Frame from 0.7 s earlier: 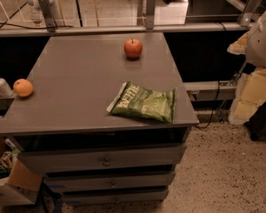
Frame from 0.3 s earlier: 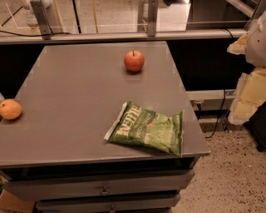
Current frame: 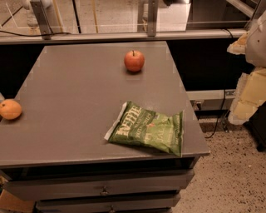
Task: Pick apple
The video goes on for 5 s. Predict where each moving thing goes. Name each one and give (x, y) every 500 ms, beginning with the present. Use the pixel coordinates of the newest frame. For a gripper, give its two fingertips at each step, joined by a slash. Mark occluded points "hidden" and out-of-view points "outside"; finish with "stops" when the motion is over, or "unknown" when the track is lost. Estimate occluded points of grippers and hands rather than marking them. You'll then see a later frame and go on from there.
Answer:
red apple: (134, 61) (134, 61) (134, 61) (134, 61) (134, 61) (134, 61) (134, 61) (134, 61) (134, 61) (128, 58) (123, 55)
robot gripper: (234, 121)/(229, 50) (223, 118)/(223, 53) (205, 111)/(211, 52) (183, 101)/(195, 49) (165, 91)/(180, 45) (150, 83)/(167, 43) (139, 76)/(158, 42) (132, 73)/(150, 44) (124, 69)/(141, 46) (119, 64)/(132, 45) (114, 59)/(123, 44)

